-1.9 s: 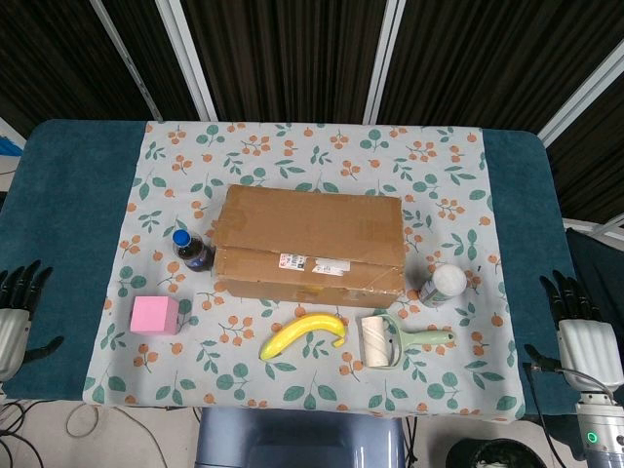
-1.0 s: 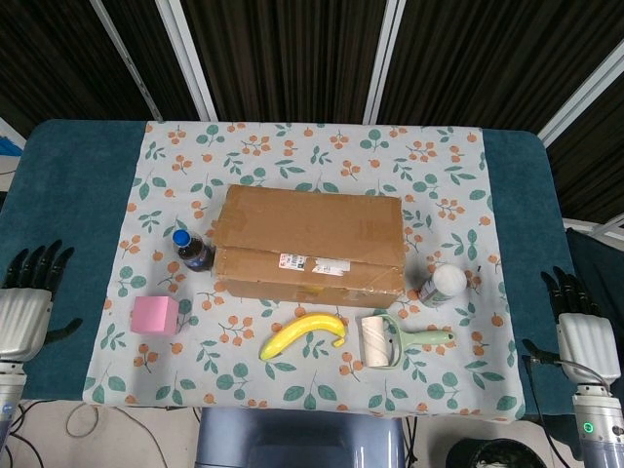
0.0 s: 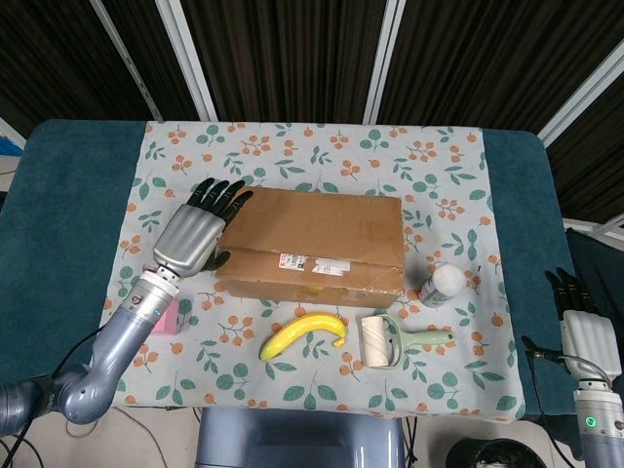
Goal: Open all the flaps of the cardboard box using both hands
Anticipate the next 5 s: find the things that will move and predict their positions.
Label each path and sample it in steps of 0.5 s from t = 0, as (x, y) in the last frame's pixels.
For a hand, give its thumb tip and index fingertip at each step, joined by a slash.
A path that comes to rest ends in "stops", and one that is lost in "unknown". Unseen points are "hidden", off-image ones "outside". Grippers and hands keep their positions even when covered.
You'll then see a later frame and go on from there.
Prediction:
brown cardboard box: (310, 246) (311, 243) (312, 229) (312, 225) (310, 246) stops
left robot hand: (229, 254)/(253, 192) (244, 209)/(268, 149) (252, 165)/(276, 106) (261, 146)/(283, 91) (275, 168)/(294, 139) (277, 190)/(292, 190) (282, 199)/(292, 202) (276, 203)/(285, 207) (275, 204)/(284, 208) (276, 209)/(290, 210) (282, 225)/(300, 224)

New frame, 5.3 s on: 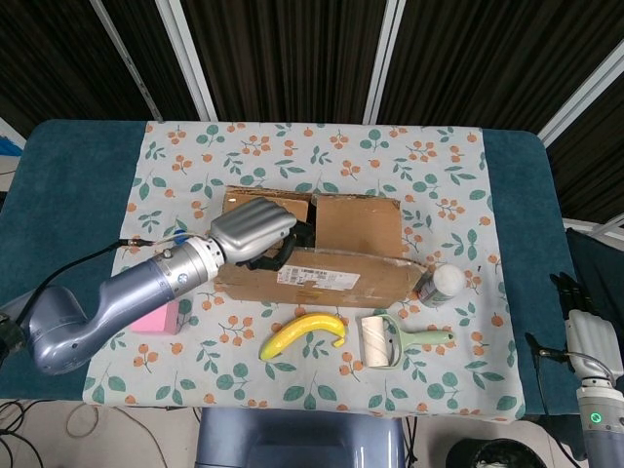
brown cardboard box: (312, 248) (310, 259) (308, 277) stops
left robot hand: (291, 245)/(310, 243) (299, 287)/(314, 298) (272, 288)/(292, 265) (194, 275)/(214, 201) (97, 290)/(79, 217) (91, 286)/(68, 213) (86, 282)/(60, 208) (81, 279)/(54, 206) stops
right robot hand: (527, 333)/(551, 275) (527, 333)/(551, 275) (526, 334)/(552, 274) (523, 324)/(546, 259) (516, 294)/(530, 222) (435, 221)/(405, 182) (334, 225)/(312, 210) (324, 234)/(304, 227) (321, 237)/(301, 233) (320, 240)/(301, 238) (326, 240)/(308, 234)

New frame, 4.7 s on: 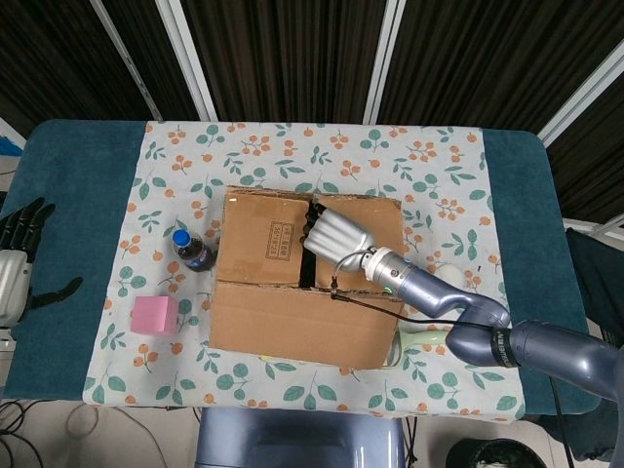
brown cardboard box: (309, 277) (311, 277) (312, 277) (312, 277) (312, 276) (312, 275) (327, 271) (340, 266) (345, 264) (352, 262) (353, 264)
cola bottle with blue cap: hidden (318, 259) (318, 259) (318, 259) (318, 259) (318, 259) (331, 255) (341, 252) stops
pink and white patterned ball: hidden hidden hidden hidden (370, 276) (370, 275) (383, 272) (392, 270) stops
small pink cylinder: hidden hidden hidden hidden (307, 240) (307, 240) (320, 236) (331, 233) stops
left robot hand: (82, 279)/(55, 205) (84, 279)/(57, 205) (86, 280)/(59, 205) (89, 282)/(63, 207) (91, 283)/(66, 208) (92, 284)/(67, 209) (93, 285)/(68, 209) (94, 285)/(69, 209) (95, 286)/(70, 210) (95, 287)/(73, 211) (97, 289)/(76, 213)
right robot hand: (322, 241)/(303, 239) (330, 240)/(312, 231) (343, 237)/(326, 224) (354, 234)/(337, 216) (365, 235)/(349, 213) (384, 243)/(365, 221) (416, 242)/(396, 220) (443, 237)/(420, 213) (462, 238)/(438, 210) (496, 250)/(473, 220) (516, 253)/(495, 222)

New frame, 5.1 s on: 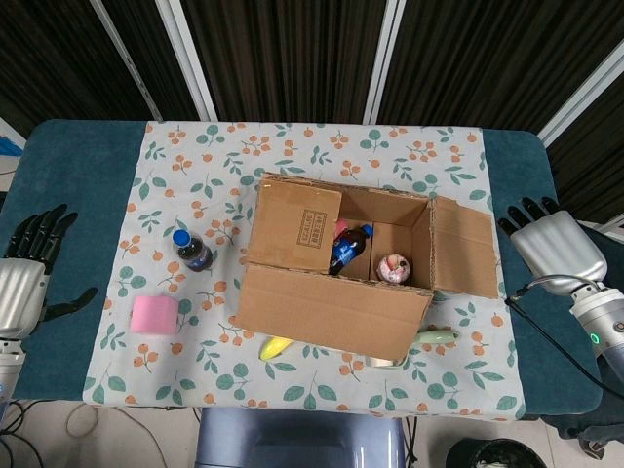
brown cardboard box: (353, 264) (353, 264) (353, 264) (353, 264) (353, 264) (353, 264) (353, 264) (349, 264) (347, 264) (344, 262) (336, 259)
left robot hand: (97, 290)/(77, 214) (107, 275)/(96, 204) (144, 241)/(159, 186) (223, 213)/(259, 184) (310, 218)/(333, 210) (342, 237)/(361, 231) (344, 244)/(364, 245) (338, 237)/(355, 239) (323, 220)/(344, 219) (277, 205)/(306, 193) (209, 195)/(236, 181)
right robot hand: (520, 254)/(499, 221) (519, 269)/(514, 206) (529, 298)/(548, 232) (526, 299)/(546, 241) (524, 299)/(544, 243) (520, 300)/(540, 244) (520, 299)/(540, 244) (518, 300)/(538, 244) (516, 301)/(534, 246) stops

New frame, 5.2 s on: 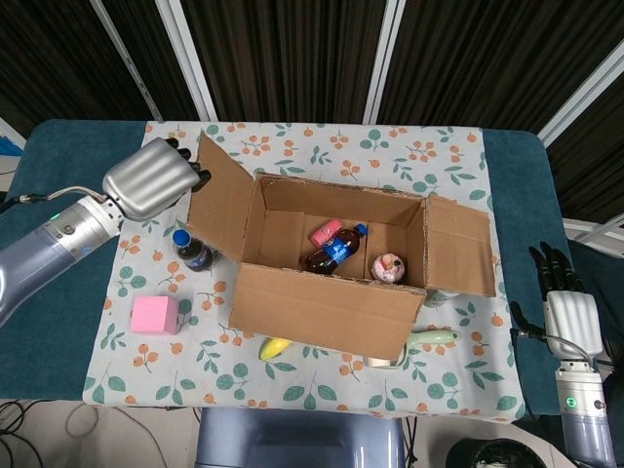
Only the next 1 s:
left robot hand: (182, 191)/(209, 176) (135, 205)/(151, 198) (93, 257)/(90, 194)

